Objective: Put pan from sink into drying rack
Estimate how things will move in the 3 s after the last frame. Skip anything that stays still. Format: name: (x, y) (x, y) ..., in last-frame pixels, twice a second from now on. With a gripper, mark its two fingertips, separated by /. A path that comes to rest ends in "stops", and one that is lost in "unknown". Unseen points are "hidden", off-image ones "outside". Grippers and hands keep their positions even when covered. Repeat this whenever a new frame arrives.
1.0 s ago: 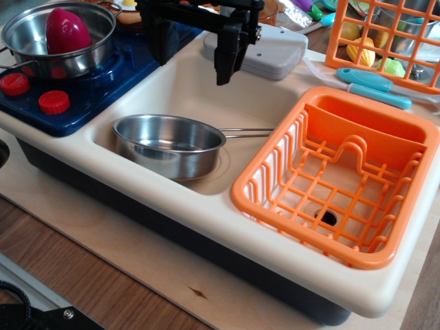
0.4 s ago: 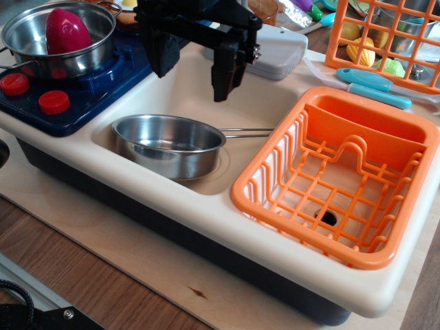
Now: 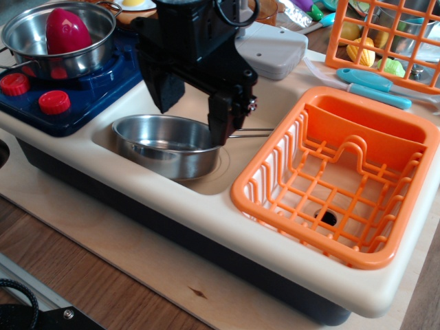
silver pan with wire handle: (172, 146) (172, 146) (172, 146) (168, 144) (151, 133) (175, 79) (262, 102)
black robot gripper: (164, 113)/(217, 145) (168, 133)/(219, 165) (172, 154)/(220, 186) (174, 159)/(205, 183) (186, 148)/(194, 151) (226, 96)/(235, 100) (323, 121)/(335, 125)

